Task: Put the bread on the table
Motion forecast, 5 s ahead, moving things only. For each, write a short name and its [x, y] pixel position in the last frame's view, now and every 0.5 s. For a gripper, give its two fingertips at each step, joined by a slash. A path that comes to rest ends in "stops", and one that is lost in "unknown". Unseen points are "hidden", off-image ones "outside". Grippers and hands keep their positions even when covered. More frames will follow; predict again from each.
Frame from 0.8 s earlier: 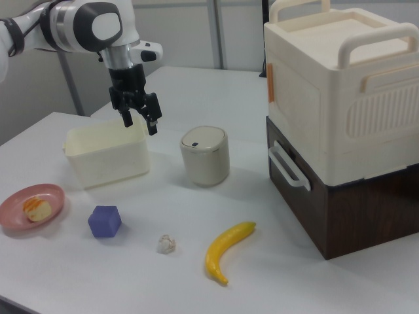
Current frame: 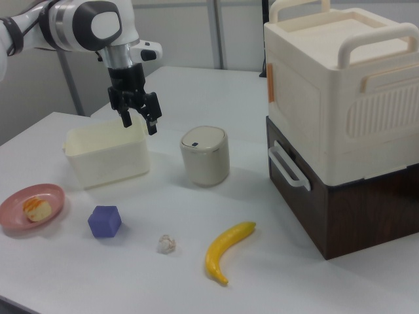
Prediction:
small bread roll: [37, 209] [37, 209] [37, 209] [37, 209] [37, 209] [37, 209] [38, 208] [38, 207] [44, 201] [71, 172] [119, 180]
gripper: [153, 134]/[131, 128] [150, 136]/[135, 132] [136, 144]/[113, 141] [93, 162]/[68, 161] [62, 169]/[33, 173] [57, 182]/[27, 192] [40, 196]/[12, 209] [48, 203]/[23, 215] [44, 202]/[34, 207] [72, 170]/[62, 175] [131, 177]/[120, 181]

